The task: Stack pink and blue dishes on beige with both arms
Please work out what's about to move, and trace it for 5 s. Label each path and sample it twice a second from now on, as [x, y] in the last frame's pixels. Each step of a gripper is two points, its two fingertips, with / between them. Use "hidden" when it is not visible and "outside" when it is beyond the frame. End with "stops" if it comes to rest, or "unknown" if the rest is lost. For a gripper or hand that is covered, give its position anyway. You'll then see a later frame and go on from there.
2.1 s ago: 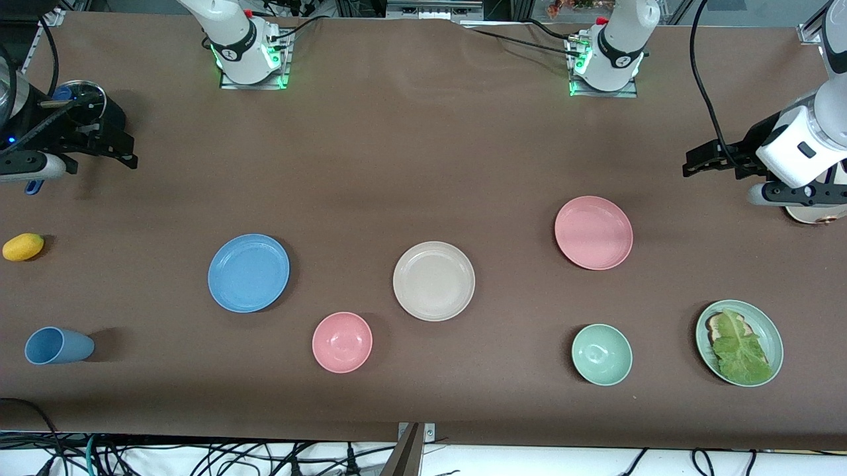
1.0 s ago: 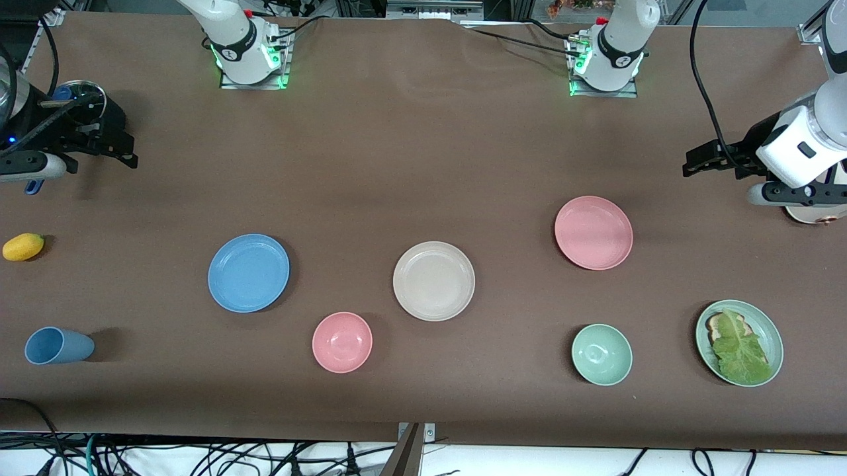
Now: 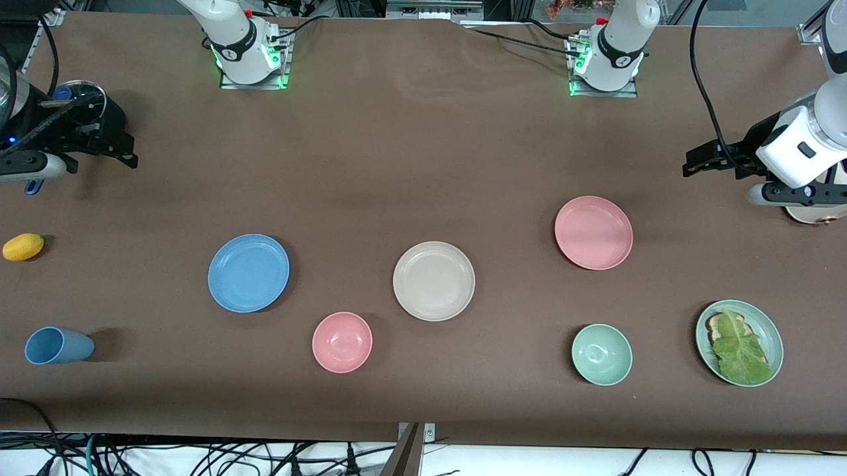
pink plate: [593, 233] [593, 233] [593, 233] [593, 233] [593, 233] [593, 233] [593, 233] [593, 233] [591, 233] [577, 235] [563, 238]
robot's left gripper: [685, 171]/[733, 173] [690, 177]/[739, 179] [680, 204]/[723, 203] [648, 224]/[687, 224] [633, 239]/[670, 240] [644, 252]/[675, 256] [629, 250]/[659, 255] [618, 243]/[648, 248] [609, 239]/[636, 243] [615, 240]/[620, 241] [611, 237]/[613, 237]
robot's right gripper: [77, 169]/[131, 164] [75, 169]/[130, 164] [75, 169]/[130, 164] [75, 169]/[130, 164] [75, 169]/[130, 165] [75, 170]/[130, 165] [75, 170]/[130, 165] [74, 170]/[129, 166] [69, 186]/[125, 182] [96, 230]/[147, 226] [137, 267]/[181, 263]

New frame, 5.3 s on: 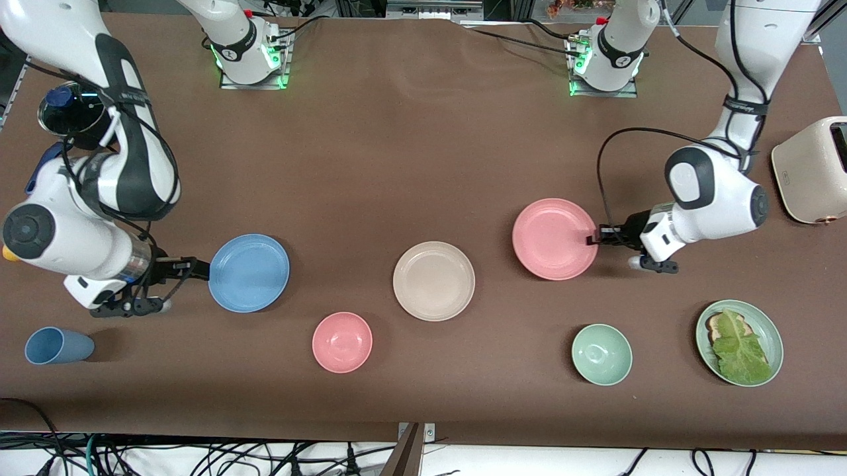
pink plate: [555, 239] [488, 242] [454, 253] [440, 262] [434, 268] [434, 276] stops
blue plate: [249, 272] [249, 272] [249, 272] [249, 272] [245, 271] [245, 271] [246, 274] [275, 273] [327, 267] [374, 269] [420, 271]
robot's left gripper: [589, 242]/[590, 242] [522, 244]/[524, 244] [487, 254]/[489, 254] [473, 261]/[475, 261] [468, 266]/[469, 267] [468, 272]/[470, 272] [463, 277]/[477, 277] [464, 273]/[493, 274] [543, 267]/[578, 273] [605, 266]/[645, 276] [647, 244]/[693, 255]
robot's right gripper: [163, 279]/[204, 276] [188, 273]/[224, 271] [188, 268]/[222, 265] [192, 271]/[219, 269] [206, 271]/[215, 271] [208, 272]/[211, 272] [194, 278]/[196, 278] [223, 279]/[225, 279] [285, 265]/[286, 264] [353, 258]/[354, 258] [391, 255]/[393, 255]

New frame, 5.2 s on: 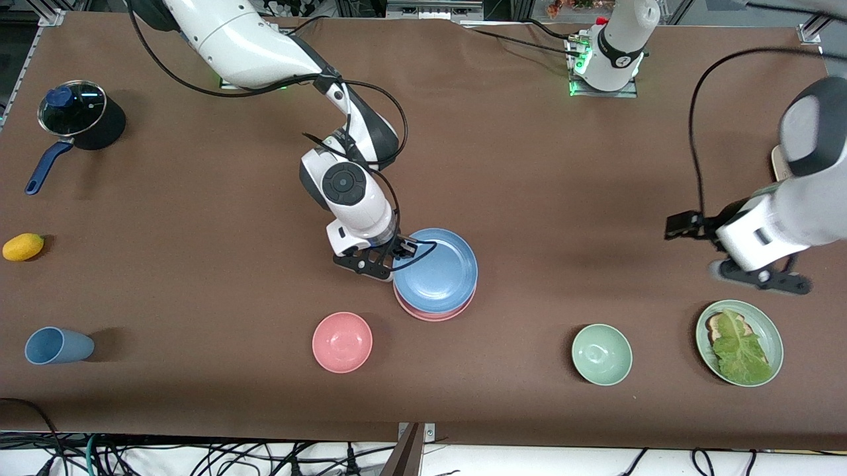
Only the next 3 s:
robot's left gripper: [668, 234]/[716, 244] [712, 195]/[762, 204] [711, 180]/[761, 189] [714, 163]/[766, 166] [721, 157]/[774, 158] stops
robot's right gripper: [395, 256]/[396, 257] [396, 266]/[397, 266] [387, 266]/[402, 271] [356, 272]/[391, 282] [269, 283]/[309, 289] [185, 245]/[231, 246] [139, 192]/[188, 195]

